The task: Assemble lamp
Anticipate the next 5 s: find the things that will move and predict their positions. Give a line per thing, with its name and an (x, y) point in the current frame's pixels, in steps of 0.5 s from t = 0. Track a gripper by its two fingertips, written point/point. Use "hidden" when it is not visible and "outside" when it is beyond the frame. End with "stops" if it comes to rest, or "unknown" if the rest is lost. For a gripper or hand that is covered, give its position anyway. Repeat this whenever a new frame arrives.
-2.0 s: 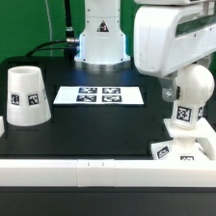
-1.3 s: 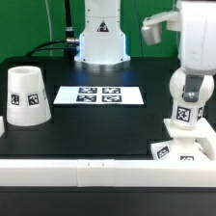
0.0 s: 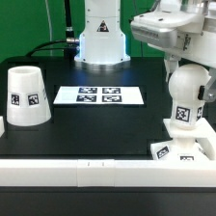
gripper: (203, 98)/(176, 86) (196, 99)/(180, 86) (186, 97)/(189, 87) (178, 96)/(197, 87) (173, 94)/(204, 89) (168, 92)/(208, 91) (169, 90)/(211, 94) (172, 88)/(211, 95) (169, 91)/outside (172, 95)/(214, 90) (175, 99)/(208, 88)

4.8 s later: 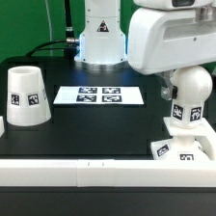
gripper: (174, 97)/(211, 89) (180, 100)/(201, 87) (195, 100)/(197, 86) (205, 104)/(191, 87) (206, 105)/(184, 88) (202, 103)/(185, 89) (189, 102)/(193, 89) (182, 101)/(200, 91) (176, 98)/(208, 93) (170, 95)/(211, 96) (169, 93)/(211, 98)

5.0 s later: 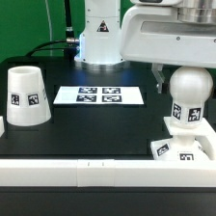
white lamp bulb: (190, 96) (189, 97) (188, 97) (187, 97) (185, 96) (180, 94) stops
white lamp base: (182, 143) (182, 144) (182, 144) (180, 144) (179, 143) (174, 142) stops
gripper: (169, 93)/(211, 98) (168, 93)/(207, 101) (170, 91)/(204, 102) (171, 90)/(199, 102) (168, 83)/(210, 96) (153, 72)/(200, 76) (153, 73)/(201, 77) (106, 50)/(151, 46) (80, 57)/(124, 54) (57, 57)/(98, 53) (35, 57)/(75, 54)

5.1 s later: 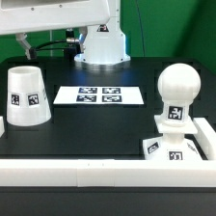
white conical lamp shade: (27, 97) (27, 97) (27, 97) (28, 97) (30, 95) (46, 93) (72, 77) (100, 52) (122, 31) (166, 26) (185, 50)
gripper: (35, 58)/(75, 54) (31, 63)/(68, 59) (24, 74)/(60, 70) (32, 77)/(54, 74) (42, 76)/(44, 76) (56, 75)/(58, 75) (107, 51)/(110, 51) (124, 20)/(127, 19) (136, 6)/(140, 6) outside (209, 25)/(213, 24)

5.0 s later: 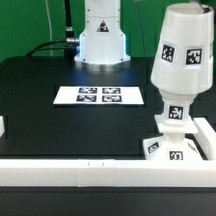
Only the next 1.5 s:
white conical lamp shade: (185, 50) (178, 73) (174, 85) (174, 100)
gripper: (209, 25)/(213, 24) (200, 50)/(204, 50) (197, 62)/(200, 62) (173, 60)/(212, 56)

